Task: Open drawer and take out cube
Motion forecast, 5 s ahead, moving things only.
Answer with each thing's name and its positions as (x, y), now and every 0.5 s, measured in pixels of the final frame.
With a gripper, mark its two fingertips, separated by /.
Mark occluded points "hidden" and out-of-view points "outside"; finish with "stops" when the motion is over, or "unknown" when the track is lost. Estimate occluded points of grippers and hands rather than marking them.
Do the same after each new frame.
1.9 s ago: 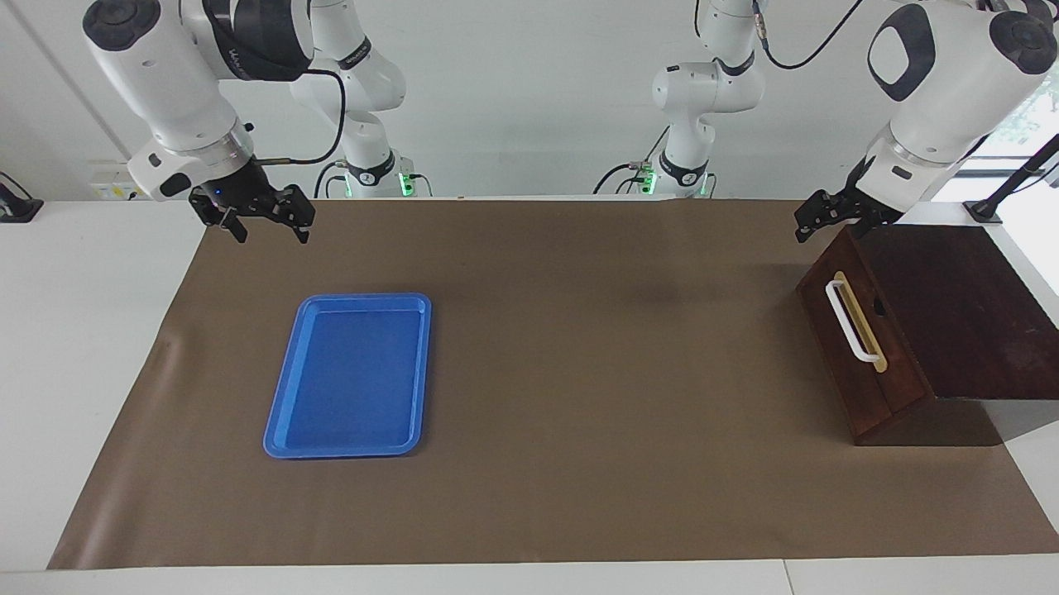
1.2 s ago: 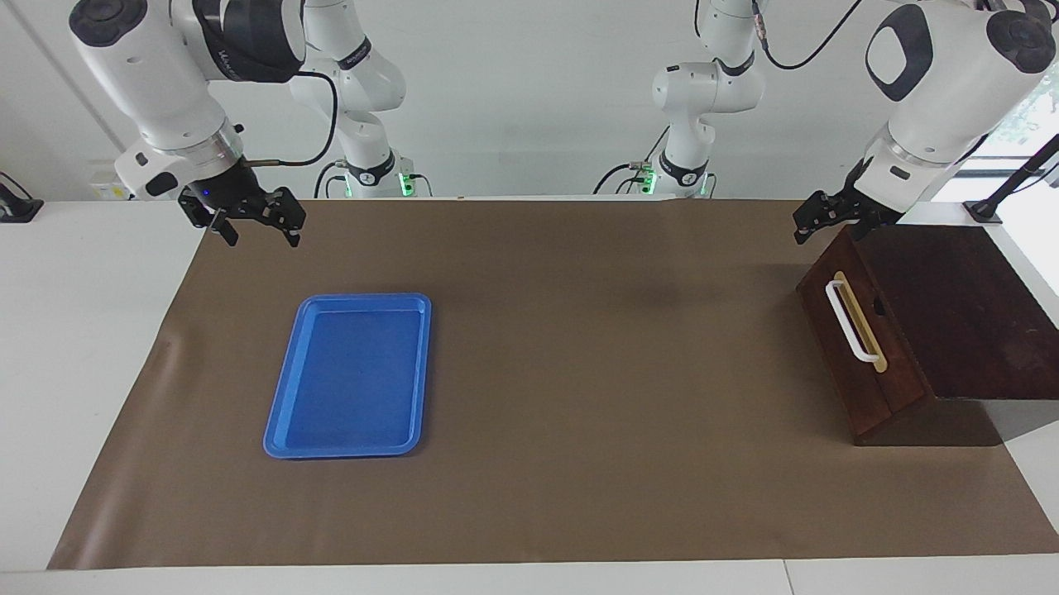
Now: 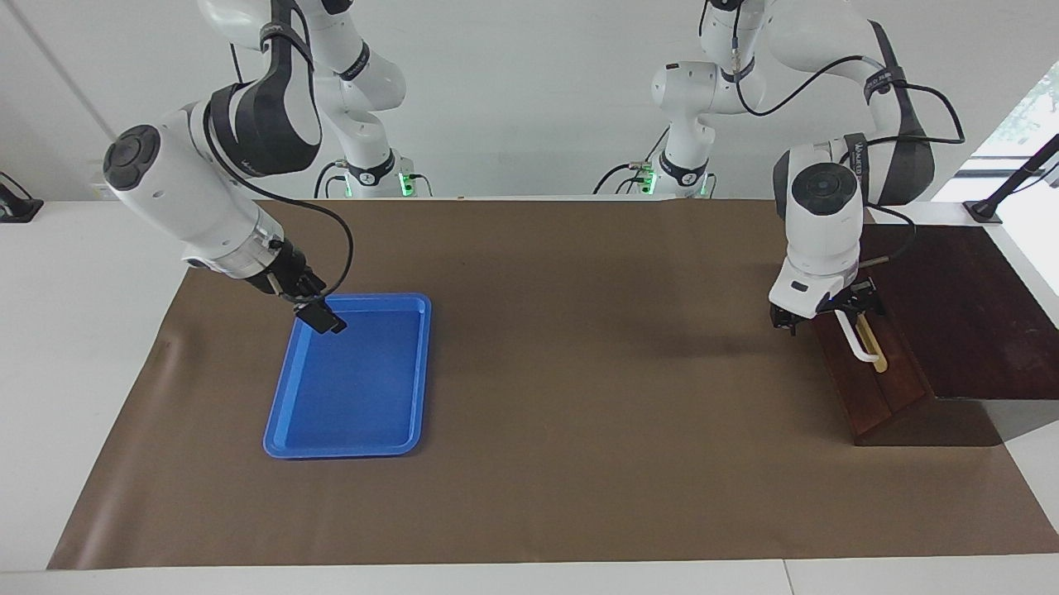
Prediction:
yellow cube: hidden hidden hidden (899, 327) (868, 327) (844, 326) (836, 326) stops
wooden drawer with white handle: (915, 327) (915, 327) (912, 327) (896, 327) (864, 327) (841, 326) (832, 326) stops
robot's left gripper: (796, 332)/(851, 321) (802, 337)/(856, 327) (799, 339)/(853, 329) (780, 343)/(833, 333) (740, 344)/(792, 334) (709, 341)/(758, 332) (682, 335)/(731, 326) (719, 318)/(765, 294) (844, 332)/(846, 288) (870, 348)/(848, 304) (859, 344)/(836, 303)
robot's right gripper: (322, 291)/(341, 328) (357, 288)/(362, 332) (366, 287)/(368, 331) (376, 287)/(374, 332) (382, 289)/(379, 333) (382, 289)/(379, 332) (401, 289)/(397, 332) (436, 285)/(434, 327) (458, 292)/(459, 334) (464, 291)/(465, 333) (494, 298)/(501, 341)

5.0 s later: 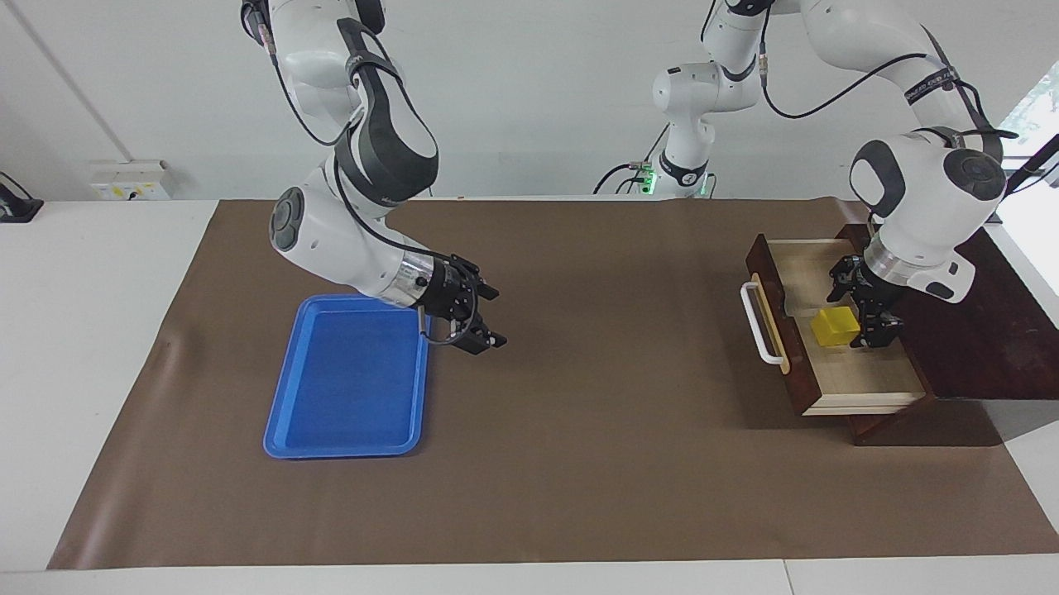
yellow cube: (836, 326) (834, 326) (840, 317) (780, 303) (699, 295) (624, 291) (583, 285) (569, 288) (565, 299) stops
robot's left gripper: (858, 344)/(835, 303) (852, 339)/(836, 313) (857, 332)/(842, 307) (821, 311)/(807, 285) (719, 306)/(703, 281) (621, 303)/(609, 278) (594, 297)/(582, 272) (586, 300)/(574, 275) (581, 312)/(570, 287) stops
robot's right gripper: (495, 298)/(502, 341) (497, 300)/(505, 342) (494, 301)/(501, 345) (489, 304)/(495, 347) (494, 303)/(501, 346) (506, 298)/(515, 340) (510, 296)/(521, 337) (522, 292)/(535, 332) (527, 290)/(539, 330) (535, 286)/(548, 325) (537, 285)/(551, 324)

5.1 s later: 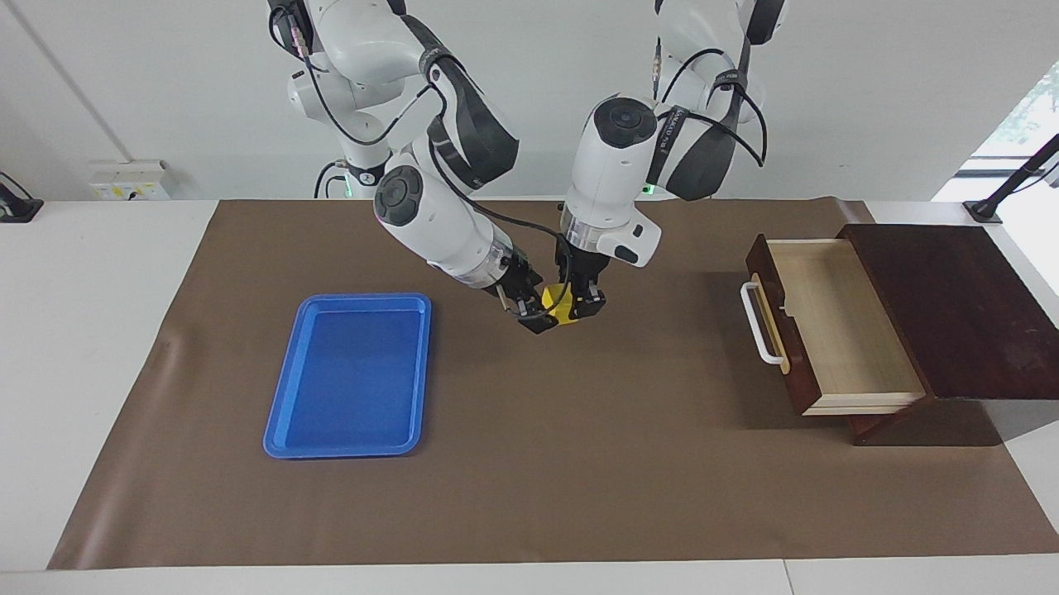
yellow cube: (561, 302) (560, 301) (558, 299) (558, 298) (560, 300) (555, 308) (498, 334) (399, 359) (351, 359) stops
wooden drawer with white handle: (832, 326) (832, 326) (832, 326) (832, 326) (832, 326) (832, 326) (832, 326) (832, 326) (838, 326) (866, 326) (894, 327)
robot's left gripper: (575, 316)/(565, 292) (574, 316)/(564, 292) (572, 314)/(562, 290) (571, 314)/(561, 290) (572, 315)/(562, 291) (589, 323)/(570, 282) (673, 340)/(649, 297) (749, 346)/(725, 301) (778, 344)/(758, 299) (795, 342)/(776, 297) (849, 338)/(829, 293)
robot's right gripper: (538, 284)/(552, 323) (540, 285)/(554, 323) (543, 286)/(556, 322) (548, 292)/(557, 317) (549, 293)/(558, 318) (549, 298)/(557, 322) (493, 327)/(497, 354) (393, 348)/(391, 376) (349, 347)/(345, 373) stops

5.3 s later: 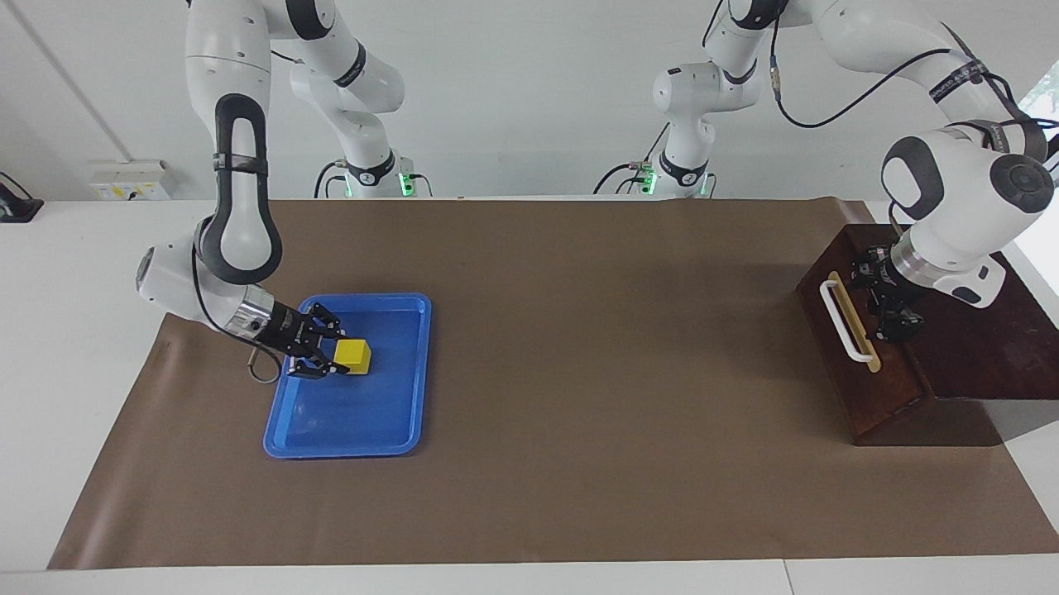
robot's left gripper: (875, 335)/(855, 290) (888, 331)/(870, 286) (877, 332)/(862, 288) (843, 322)/(834, 277) (824, 274)/(838, 235) (815, 236)/(856, 215) (797, 223)/(847, 213) stops
robot's right gripper: (353, 347)/(348, 371) (354, 348)/(348, 371) (359, 346)/(354, 370) (354, 336)/(346, 375) (312, 280)/(315, 316) (263, 227)/(294, 250) (227, 223)/(280, 229) (220, 230)/(277, 232) (225, 229)/(283, 229) stops

